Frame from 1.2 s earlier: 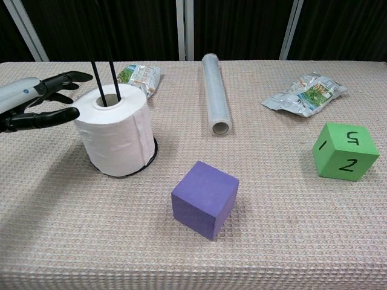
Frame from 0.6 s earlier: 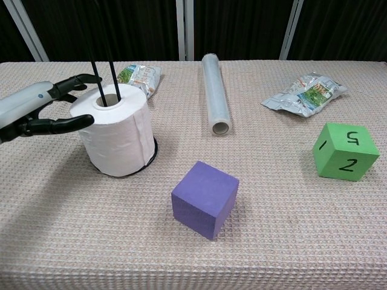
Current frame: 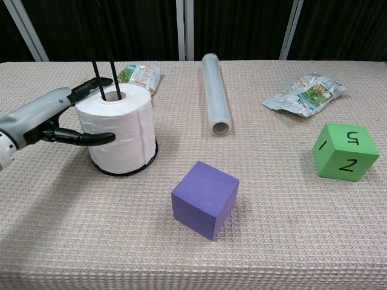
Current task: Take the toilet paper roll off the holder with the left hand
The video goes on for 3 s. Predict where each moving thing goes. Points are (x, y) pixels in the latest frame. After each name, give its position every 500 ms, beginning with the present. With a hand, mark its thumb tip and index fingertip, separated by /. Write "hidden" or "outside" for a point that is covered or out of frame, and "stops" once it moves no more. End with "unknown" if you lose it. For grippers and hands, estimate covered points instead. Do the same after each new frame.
white toilet paper roll: (117, 129) (115, 123) (104, 74) hidden (29, 57) (42, 89) (39, 115)
left robot hand: (114, 137)/(112, 81) (111, 138)/(106, 70) (96, 87)/(86, 26) outside (20, 67)/(6, 9) (35, 100)/(23, 38) outside

